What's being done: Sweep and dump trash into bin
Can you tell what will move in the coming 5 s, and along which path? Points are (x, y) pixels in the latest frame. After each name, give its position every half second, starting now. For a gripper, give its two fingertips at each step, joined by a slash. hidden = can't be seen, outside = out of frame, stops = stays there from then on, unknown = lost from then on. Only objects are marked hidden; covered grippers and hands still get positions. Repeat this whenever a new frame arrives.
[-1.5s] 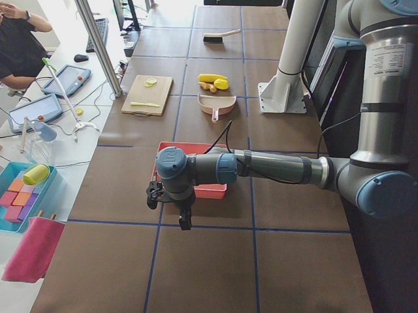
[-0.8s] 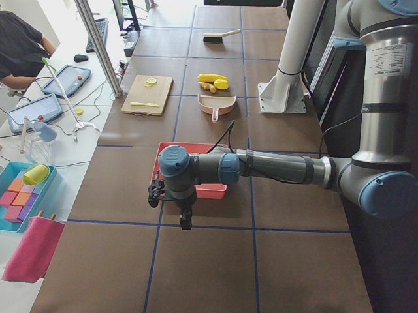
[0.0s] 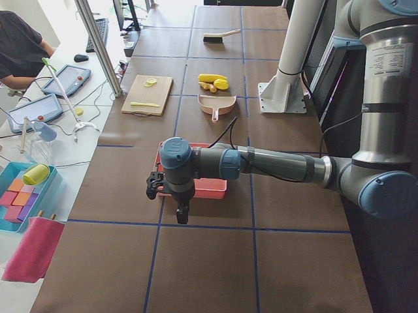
hand brush with black bristles: (218, 37) (218, 37) (218, 37) (218, 37) (218, 37) (218, 37) (218, 38) (218, 40) (218, 42) (217, 46) (216, 50)
robot's left gripper: (186, 220)/(189, 197) (186, 217)/(190, 195) (185, 213)/(190, 191) (184, 211)/(189, 190) (183, 208)/(188, 187) (183, 206)/(187, 185) (180, 195)/(187, 176) (177, 164)/(188, 150) (185, 127)/(199, 117) (197, 118)/(213, 112) (204, 118)/(220, 116)
robot's right gripper: (219, 4)/outside (220, 8)/(219, 4) (223, 19)/(223, 13) (227, 30)/(227, 24) (229, 35)/(229, 29) (231, 35)/(232, 29) (232, 36)/(233, 31) (233, 36)/(233, 34) (234, 40)/(234, 39) (230, 45)/(230, 44) (232, 49)/(232, 48)

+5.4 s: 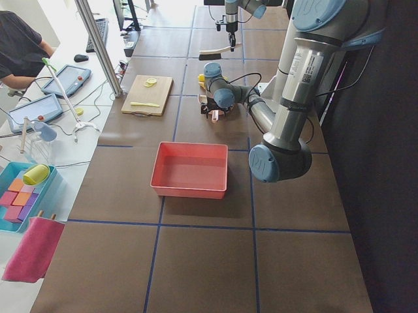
hand brush with black bristles: (216, 53) (217, 56) (218, 58) (218, 60) (219, 63) (220, 66) (221, 69) (222, 73) (222, 77) (222, 80) (220, 83)
yellow corn cob: (212, 78) (212, 78) (212, 78) (212, 78) (212, 78) (212, 78) (212, 78) (212, 82) (212, 86) (211, 90) (210, 93)
tan ginger root: (208, 87) (208, 87) (208, 87) (208, 87) (208, 87) (208, 87) (207, 88) (206, 92) (204, 96) (203, 99) (205, 100)
robot's right gripper: (232, 50)/(232, 49) (235, 52)/(234, 50) (236, 54)/(235, 52) (236, 56)/(235, 54) (234, 59)/(234, 57) (235, 63)/(234, 61) (239, 66)/(239, 64) (238, 70)/(238, 68) (239, 74)/(238, 72) (238, 79)/(238, 77) (237, 83)/(237, 81)

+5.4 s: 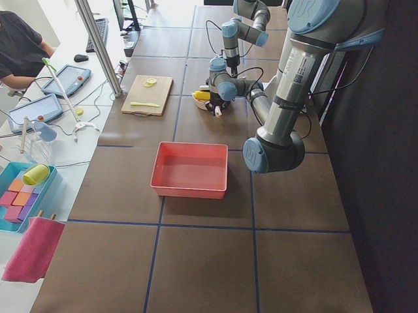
hand brush with black bristles: (219, 85) (217, 80) (212, 69) (207, 53) (205, 48) (203, 45) (203, 44) (204, 42) stops
beige dustpan: (210, 101) (207, 99) (201, 95) (193, 90) (182, 97) (172, 115) (171, 143) (172, 163) (176, 172) (180, 180) (181, 172)
yellow corn cob: (208, 96) (205, 93) (199, 88) (190, 82) (180, 89) (171, 107) (168, 133) (170, 150) (176, 153) (182, 156) (185, 157)
yellow toy potato: hidden hidden hidden (204, 85) (197, 90) (189, 106) (188, 130) (192, 150) (201, 161) (211, 172) (214, 175)
tan ginger root: (206, 101) (204, 99) (199, 95) (192, 90) (184, 97) (176, 115) (176, 142) (180, 162) (187, 170) (195, 178) (198, 181)
robot's left gripper: (215, 115)/(220, 114) (215, 113)/(220, 112) (213, 110)/(219, 108) (205, 104)/(211, 102) (198, 108)/(203, 106) (193, 130)/(199, 127) (197, 161)/(203, 157) (198, 182)/(205, 179) (195, 193)/(204, 191) (181, 193)/(190, 194) (177, 187)/(186, 189)
robot's right gripper: (236, 85)/(236, 83) (235, 78)/(235, 76) (233, 71)/(233, 69) (225, 53)/(226, 51) (222, 47)/(222, 45) (221, 45)/(221, 43) (220, 43)/(221, 41) (220, 41)/(221, 39) stops

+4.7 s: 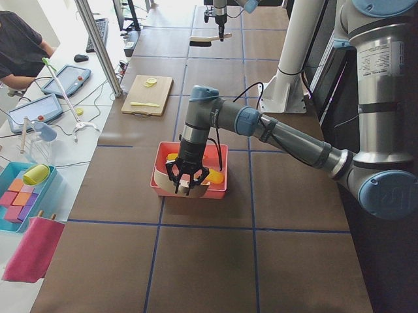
hand brush with black bristles: (206, 40) (206, 40) (207, 40) (208, 40) (209, 39) (212, 38) stops
beige dustpan: (181, 183) (181, 166) (192, 146) (204, 126) (214, 108) (216, 107) (216, 106) (215, 106) stops
robot's left gripper: (177, 193)/(187, 194) (178, 180)/(187, 181) (179, 145)/(187, 144) (194, 117)/(201, 116) (208, 119)/(214, 119) (211, 118)/(217, 118) (213, 119)/(218, 119) (210, 120)/(216, 120) (208, 119)/(213, 119) (202, 117)/(215, 118) (201, 114)/(217, 114)

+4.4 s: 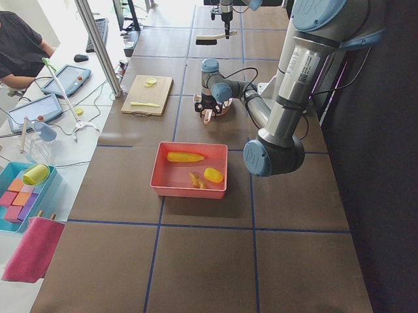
robot's left gripper: (203, 118)/(214, 119) (201, 114)/(217, 114) (197, 117)/(214, 117) (188, 128)/(206, 126) (185, 131)/(203, 128) (185, 132)/(203, 128) (183, 132)/(202, 128) (172, 149)/(190, 143) (164, 194)/(179, 178) (176, 230)/(185, 206) (184, 239)/(193, 215)
robot's right gripper: (228, 37)/(228, 35) (229, 36)/(229, 34) (231, 36)/(232, 34) (232, 37)/(232, 35) (233, 37)/(233, 35) (233, 38)/(233, 35) (233, 38)/(233, 33) (229, 28)/(230, 23) (224, 18)/(225, 13) (223, 6)/(223, 0) (221, 3)/outside

